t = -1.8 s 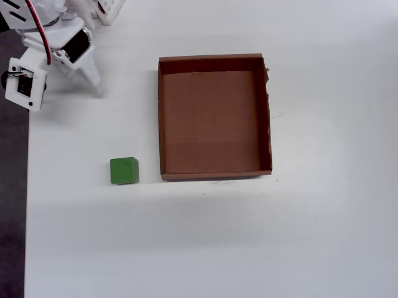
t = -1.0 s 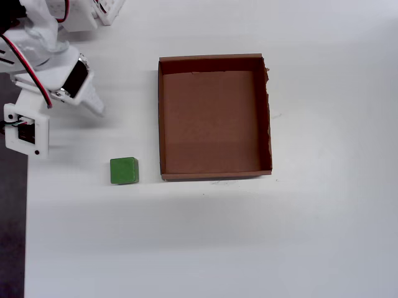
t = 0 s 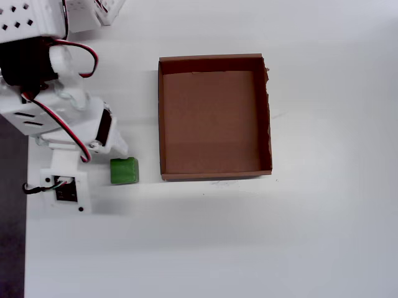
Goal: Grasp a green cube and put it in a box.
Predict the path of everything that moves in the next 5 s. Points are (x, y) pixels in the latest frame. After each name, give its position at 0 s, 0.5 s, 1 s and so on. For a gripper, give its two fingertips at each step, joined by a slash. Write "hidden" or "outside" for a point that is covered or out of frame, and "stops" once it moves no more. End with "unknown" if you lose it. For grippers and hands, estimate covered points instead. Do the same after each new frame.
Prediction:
green cube: (124, 171) (124, 171) (124, 171) (124, 171) (124, 171) (125, 171) (124, 166) (123, 153) (155, 124) hidden hidden
gripper: (91, 142)/(98, 144) (101, 151)/(109, 153) (107, 160)/(115, 161) (111, 158)/(119, 160) (112, 159)/(118, 160) (112, 159)/(114, 160) (110, 155)/(111, 155) (107, 138)/(107, 138) (133, 110)/(133, 110) (170, 76)/(170, 76) (184, 90)/(184, 90)

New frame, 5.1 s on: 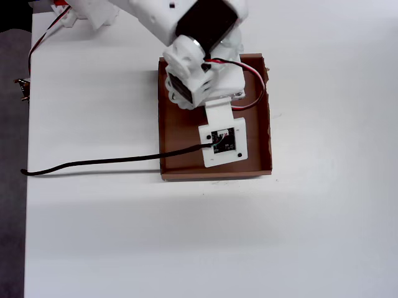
gripper: (184, 92)/(185, 92) (186, 98)/(186, 98) (190, 103)/(192, 103) (180, 98)/(189, 97) (69, 67)/(77, 72) (66, 61)/(72, 65) (70, 61)/(76, 66) (66, 62)/(71, 67) stops

